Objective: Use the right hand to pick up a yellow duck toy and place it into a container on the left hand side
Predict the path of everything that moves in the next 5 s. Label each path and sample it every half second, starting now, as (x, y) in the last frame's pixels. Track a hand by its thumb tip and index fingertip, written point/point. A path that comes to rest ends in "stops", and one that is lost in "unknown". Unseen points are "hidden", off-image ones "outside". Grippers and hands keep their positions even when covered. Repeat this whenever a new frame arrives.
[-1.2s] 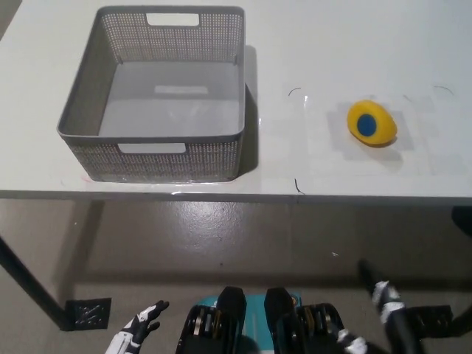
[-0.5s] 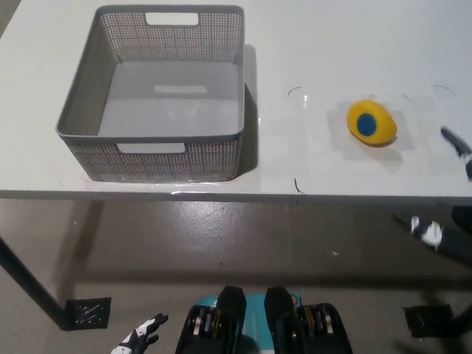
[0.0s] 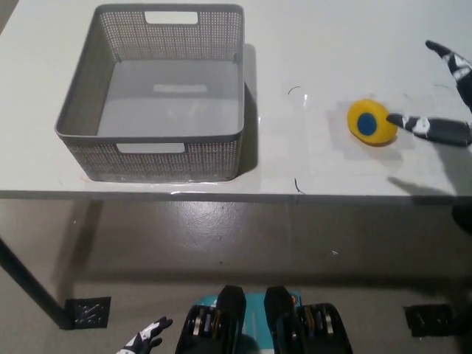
yellow rubber duck: (372, 122) (372, 122) (372, 122) (372, 122) (372, 122) (372, 122) (372, 123) (371, 122) (377, 117) (387, 92) (382, 29)
left robot hand: (162, 339)/(172, 321) (164, 348)/(176, 330) (165, 329)/(178, 313) (167, 333)/(182, 317) (170, 336)/(185, 320) (173, 333)/(187, 318) (174, 331)/(190, 313) (175, 330)/(193, 307) (177, 326)/(196, 303) (179, 323)/(197, 301) (179, 321)/(198, 299)
right robot hand: (386, 118)/(426, 43) (375, 117)/(403, 64) (365, 103)/(391, 55) (364, 91)/(389, 43) (364, 111)/(390, 72) (358, 126)/(378, 91) (346, 138)/(370, 100) (349, 138)/(368, 100) (362, 129)/(371, 95) (370, 103)/(386, 67) (364, 42)/(382, 4)

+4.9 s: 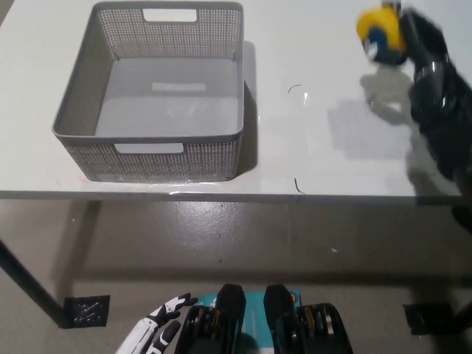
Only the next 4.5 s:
yellow rubber duck: (382, 29) hidden (198, 0) (158, 7) (153, 88) (176, 59) stops
left robot hand: (179, 322)/(198, 299) (178, 321)/(197, 299) (179, 319)/(198, 297) (183, 320)/(201, 296) (189, 318)/(205, 291) (194, 313)/(207, 287) (190, 306)/(203, 283) (174, 295)/(194, 272) (159, 278)/(176, 258) (149, 268)/(161, 251)
right robot hand: (364, 42)/(382, 4) outside (171, 0)/(193, 0) (139, 16)/(156, 0) (139, 34)/(173, 0) (164, 24)/(206, 0) outside (374, 141)/(433, 65) (349, 257)/(390, 191) (341, 284)/(370, 233)

